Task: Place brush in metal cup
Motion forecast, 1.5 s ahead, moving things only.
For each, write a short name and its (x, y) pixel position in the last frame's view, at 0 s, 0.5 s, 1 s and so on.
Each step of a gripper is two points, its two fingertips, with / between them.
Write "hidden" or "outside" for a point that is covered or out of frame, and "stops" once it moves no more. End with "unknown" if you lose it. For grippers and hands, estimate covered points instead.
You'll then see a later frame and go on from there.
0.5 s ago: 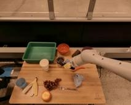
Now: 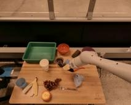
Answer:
black-handled brush: (65, 65) (64, 64) (62, 67) (59, 73)
robot's right gripper: (64, 68)/(67, 66) (61, 69)/(69, 64) (60, 68)/(68, 63) (60, 64)/(69, 58)

